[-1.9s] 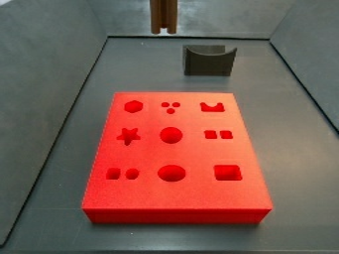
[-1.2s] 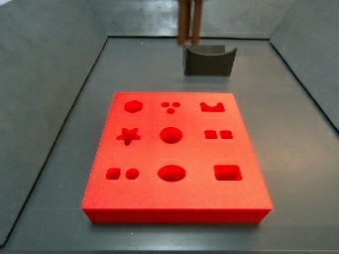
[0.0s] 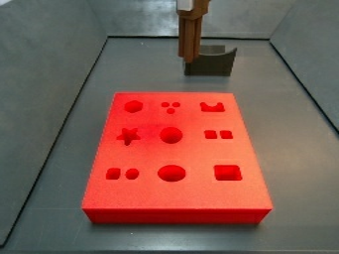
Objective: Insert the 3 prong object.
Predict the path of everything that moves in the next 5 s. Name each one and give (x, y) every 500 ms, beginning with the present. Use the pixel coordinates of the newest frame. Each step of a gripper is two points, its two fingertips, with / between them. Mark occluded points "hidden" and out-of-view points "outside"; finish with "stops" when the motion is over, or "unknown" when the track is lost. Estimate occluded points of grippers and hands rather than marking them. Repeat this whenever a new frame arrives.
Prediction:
brown three-prong peg: (192, 24) (191, 24) (193, 24) (195, 23) (194, 24) (193, 24) (193, 24) (200, 24) (210, 23) (211, 24) (204, 25)
gripper: (201, 1)/(186, 7) (200, 1)/(187, 7) (204, 1)/(187, 7) (207, 2)/(183, 6) (208, 4)/(181, 6) (208, 5)/(180, 5) (206, 7)/(181, 4) (211, 9)/(191, 3) (214, 8)/(200, 0) (216, 10)/(204, 2) (201, 13)/(198, 3)

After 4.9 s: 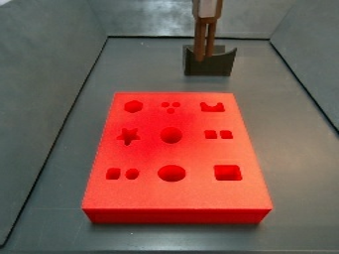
brown three-prong peg: (206, 24) (198, 30) (197, 31) (191, 55) (188, 66) (190, 61) (188, 67) (180, 73) (174, 72) (182, 69) (178, 72)
gripper: (204, 13)/(199, 3) (192, 22)/(194, 12) (188, 20)/(196, 13) (180, 52)/(195, 45) (175, 67)/(195, 63) (178, 50)/(201, 50) (181, 54)/(204, 55) (172, 70)/(196, 71) (155, 62)/(179, 64) (174, 58)/(197, 59) (168, 64)/(191, 65)

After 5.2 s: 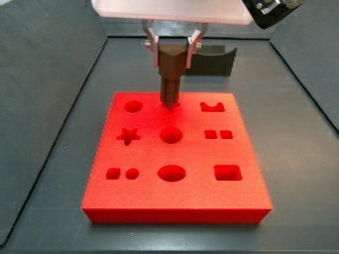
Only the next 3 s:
brown three-prong peg: (172, 74) (174, 77) (173, 80) (171, 86) (171, 98) (171, 102) (173, 101)
gripper: (159, 64)/(183, 65) (162, 68)/(185, 69) (160, 70)/(182, 71) (160, 78)/(181, 79) (159, 92)/(180, 93) (161, 96)/(181, 97) (162, 95)/(182, 96)

